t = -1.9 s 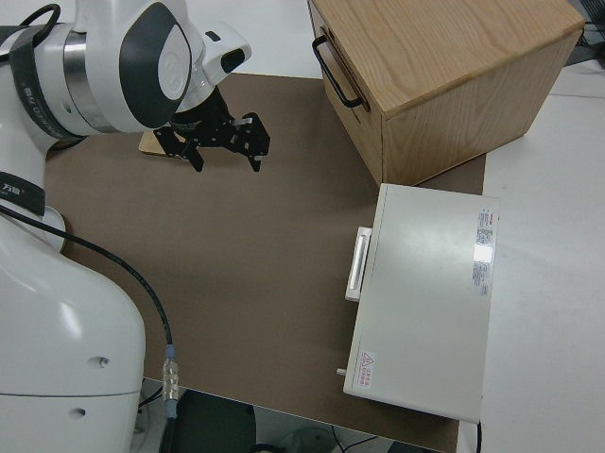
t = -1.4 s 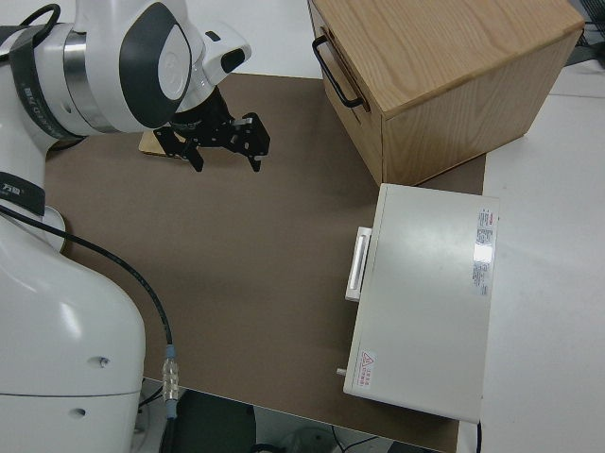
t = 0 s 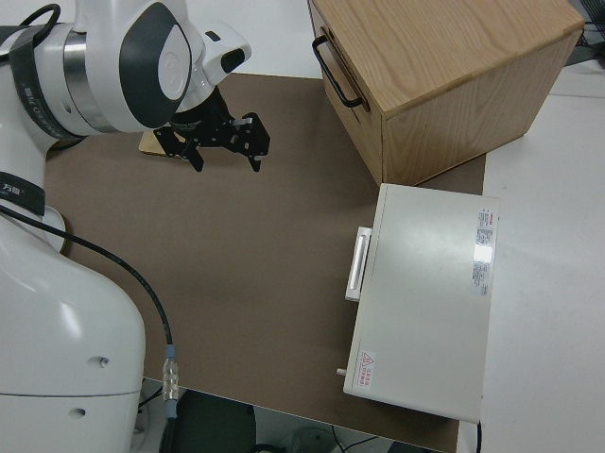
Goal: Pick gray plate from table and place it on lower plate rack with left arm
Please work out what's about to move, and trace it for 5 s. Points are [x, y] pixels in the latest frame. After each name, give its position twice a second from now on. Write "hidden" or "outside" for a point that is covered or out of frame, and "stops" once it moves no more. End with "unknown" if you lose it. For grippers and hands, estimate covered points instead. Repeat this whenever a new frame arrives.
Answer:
gray plate: [29, 237] [29, 237] [29, 237] [29, 237] [30, 237] [30, 237] [31, 233] [33, 225] hidden hidden hidden

